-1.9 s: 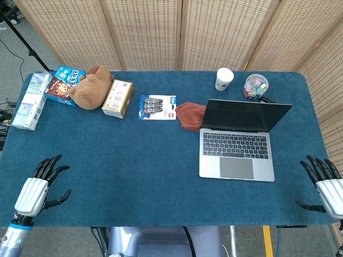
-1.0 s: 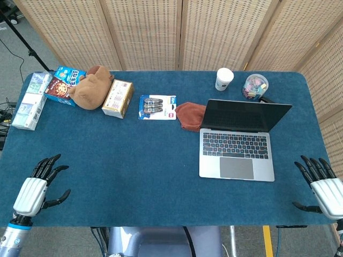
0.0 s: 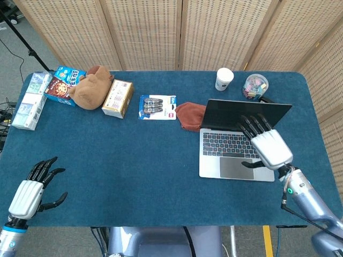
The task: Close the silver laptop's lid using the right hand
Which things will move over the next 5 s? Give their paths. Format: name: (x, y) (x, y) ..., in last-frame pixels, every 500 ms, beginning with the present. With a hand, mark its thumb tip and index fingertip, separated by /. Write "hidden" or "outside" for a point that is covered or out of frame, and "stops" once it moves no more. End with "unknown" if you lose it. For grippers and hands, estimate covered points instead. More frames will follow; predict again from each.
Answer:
silver laptop: (241, 139) (241, 139) (241, 139) (241, 139) (241, 139) (241, 139) (241, 140) (241, 142) (241, 145) (240, 149) (239, 153)
left robot hand: (67, 193)/(65, 170) (69, 193)/(68, 170) (71, 194)/(70, 171) (74, 196)/(73, 173) (75, 197)/(75, 174) (76, 198)/(76, 175) (77, 199)/(77, 176) (78, 200)/(79, 177) (80, 201)/(81, 178) (81, 203)/(83, 180) (82, 204)/(84, 181)
right robot hand: (242, 163)/(238, 124) (228, 142)/(222, 103) (239, 118)/(223, 85) (254, 119)/(241, 88) (259, 124)/(244, 93) (259, 131)/(243, 97) (259, 136)/(242, 100) (260, 142)/(242, 105) (260, 149)/(241, 111) (260, 157)/(241, 118) (259, 166)/(240, 126)

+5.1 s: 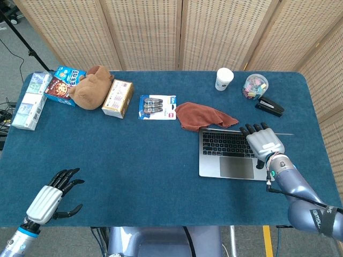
right robot hand: (259, 168)/(240, 128) (259, 173)/(240, 134) (255, 171)/(236, 132) (258, 176)/(239, 135) (259, 191)/(240, 151) (258, 200)/(239, 163) (257, 206)/(238, 170) (255, 210)/(237, 176) (255, 208)/(237, 174) (255, 193)/(238, 155) (261, 180)/(250, 141)

